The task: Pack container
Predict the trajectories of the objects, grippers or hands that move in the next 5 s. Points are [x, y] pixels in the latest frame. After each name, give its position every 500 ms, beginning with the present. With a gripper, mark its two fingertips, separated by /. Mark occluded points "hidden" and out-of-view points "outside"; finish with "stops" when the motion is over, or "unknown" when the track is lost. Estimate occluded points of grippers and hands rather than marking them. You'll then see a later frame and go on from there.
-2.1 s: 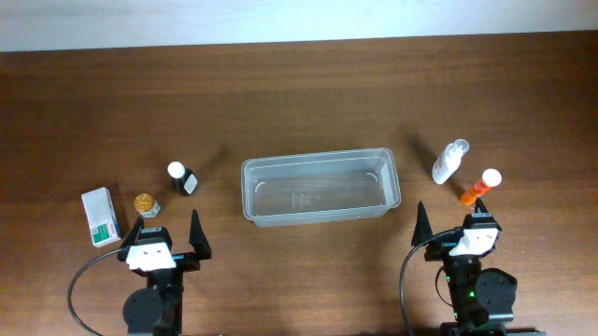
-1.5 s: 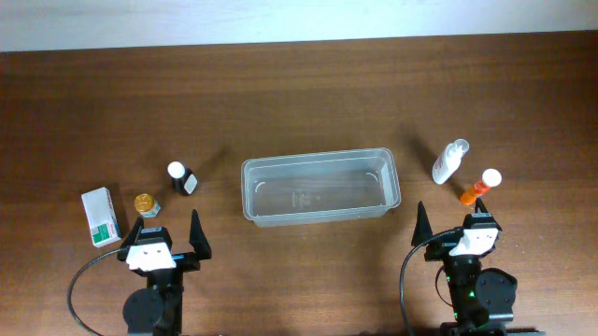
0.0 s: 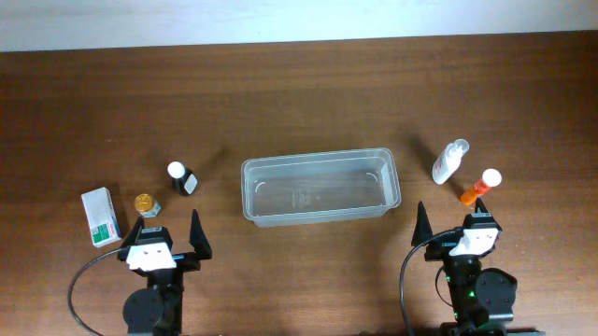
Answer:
white spray bottle: [449, 161] [449, 161] [449, 161] [449, 161] [449, 161] [449, 161] [449, 161] [448, 161] [446, 164] [409, 161] [379, 171]
left gripper: [140, 217]/[194, 209] [134, 206]/[193, 200] [139, 187]/[197, 183] [157, 168]/[205, 166] stops
right gripper: [420, 201]/[478, 198] [427, 195]/[486, 192] [433, 169]/[487, 168] [435, 136]/[479, 138] [427, 147]/[471, 150] [436, 148]/[469, 151] [446, 148]/[467, 152] [448, 149]/[466, 153] [447, 151]/[465, 155] [411, 147]/[430, 150] [374, 154]/[394, 156]

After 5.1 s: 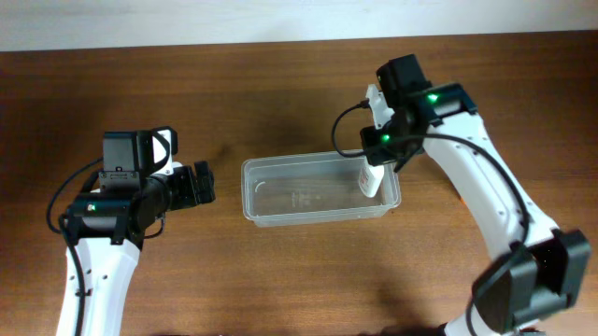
orange tube with white cap: [480, 187] hidden hidden [480, 187] [480, 187] [480, 187] [480, 187] [480, 187] [481, 187] [453, 176] [421, 173]
right gripper: [367, 156]/[388, 158] [365, 157]/[387, 158] [365, 159]/[389, 159] [438, 126]/[479, 134] [474, 153]/[515, 172] [478, 170]/[506, 185] [479, 173]/[501, 185] [479, 173]/[499, 184] [479, 174]/[499, 185] [455, 164]/[473, 175] [423, 162]/[440, 171]

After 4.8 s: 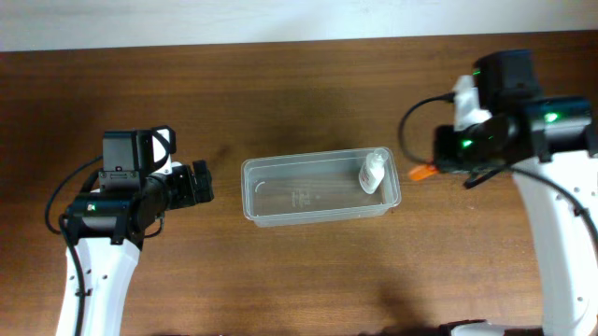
orange tube with white cap: [433, 168] [403, 181] [386, 190] stops
dark bottle with white cap: hidden hidden hidden hidden [182, 178] [182, 178] [182, 178] [182, 178] [185, 179] [206, 180] [258, 181]
left gripper: [155, 167]/[203, 165] [155, 167]/[202, 165] [154, 167]/[202, 165] [154, 167]/[202, 165] [148, 161]/[193, 157] [149, 167]/[189, 160] [157, 170]/[191, 162] [165, 171]/[196, 164] [169, 173]/[192, 168] [193, 174]/[211, 172] [247, 174]/[266, 176]
right gripper: [437, 157]/[453, 167] [402, 171]/[420, 177] [379, 177]/[402, 181] [375, 171]/[407, 175] [426, 155]/[468, 164] [446, 149]/[491, 160] stops

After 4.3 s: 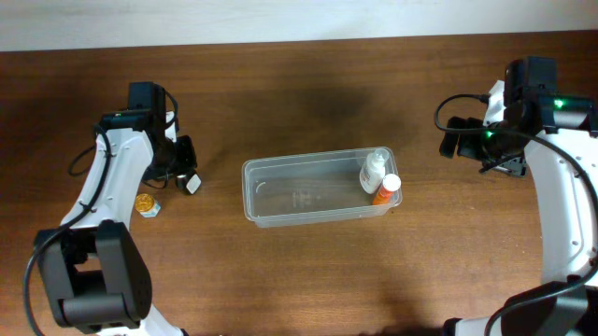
dark bottle with white cap: [186, 179] [237, 180] [289, 181] [340, 182] stops
small jar with gold lid: [147, 205] [147, 205] [147, 205] [147, 205] [147, 205] [147, 205] [147, 205] [148, 205] [150, 205] [152, 204] [160, 195]
left gripper: [172, 175]/[190, 171] [226, 174]/[244, 175] [279, 174]/[298, 179] [333, 174]/[352, 183] [256, 152]/[289, 155] [179, 131]/[226, 127] [152, 152]/[197, 144] [138, 184]/[176, 172] [136, 199]/[166, 188] [140, 201]/[163, 193] [148, 191]/[170, 184]

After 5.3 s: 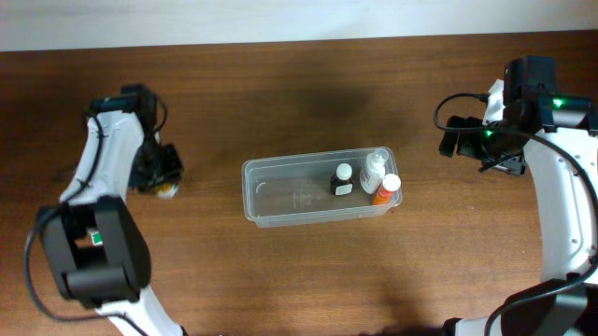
small jar with gold lid: [165, 188] hidden hidden hidden [297, 187] stops
white and green box: [101, 217] [101, 217] [101, 217] [101, 217] [101, 217] [101, 217] [101, 216] [102, 215] [102, 216] [115, 207] [188, 159]
left gripper: [153, 184]/[176, 177] [229, 182]/[252, 182] [306, 180]/[328, 188] [301, 179]/[327, 188] [240, 164]/[278, 167] [100, 166]/[141, 150] [77, 201]/[114, 182] [87, 212]/[121, 199] [90, 216]/[115, 203] [102, 206]/[127, 194] [175, 158]/[200, 159]

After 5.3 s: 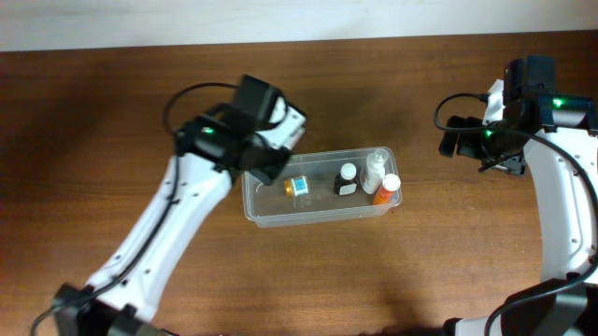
white and green box: [275, 159] [294, 180] [300, 211] stops
left gripper: [262, 153]/[283, 173] [283, 173]/[302, 189] [271, 182]/[294, 197] [188, 150]/[227, 154] [138, 136]/[187, 134] [136, 156]/[187, 154] [129, 184]/[185, 181] [123, 205]/[183, 202] stops
right gripper: [446, 149]/[491, 160] [446, 149]/[491, 160] [446, 149]/[491, 160] [435, 131]/[482, 136] [429, 133]/[477, 135] [432, 166]/[482, 168] [439, 194]/[494, 198] [445, 217]/[505, 222] [437, 219]/[496, 221] [417, 208]/[477, 198] [416, 204]/[475, 193]

